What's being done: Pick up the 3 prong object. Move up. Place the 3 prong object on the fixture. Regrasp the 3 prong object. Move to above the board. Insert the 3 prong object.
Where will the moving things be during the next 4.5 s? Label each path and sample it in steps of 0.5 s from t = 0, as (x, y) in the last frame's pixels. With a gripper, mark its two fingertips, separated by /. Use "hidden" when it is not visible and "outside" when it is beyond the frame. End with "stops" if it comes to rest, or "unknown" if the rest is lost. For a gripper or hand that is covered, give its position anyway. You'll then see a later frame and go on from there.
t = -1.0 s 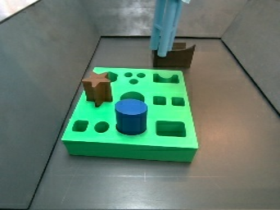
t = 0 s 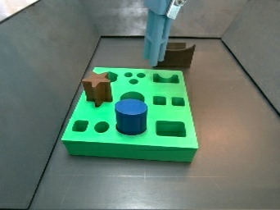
light blue 3 prong object: (158, 19) (162, 20) (157, 21) (154, 24) (151, 28) (149, 32) (142, 36) (137, 39) (134, 44) (138, 47)
gripper: (167, 16)/(157, 10) (170, 17)/(160, 13) (165, 20)/(156, 15) (161, 24)/(153, 19) (158, 26)/(150, 20) (154, 31)/(146, 25) (147, 35)/(141, 28) (142, 38)/(136, 31) (140, 41)/(132, 33) (140, 49)/(131, 41)

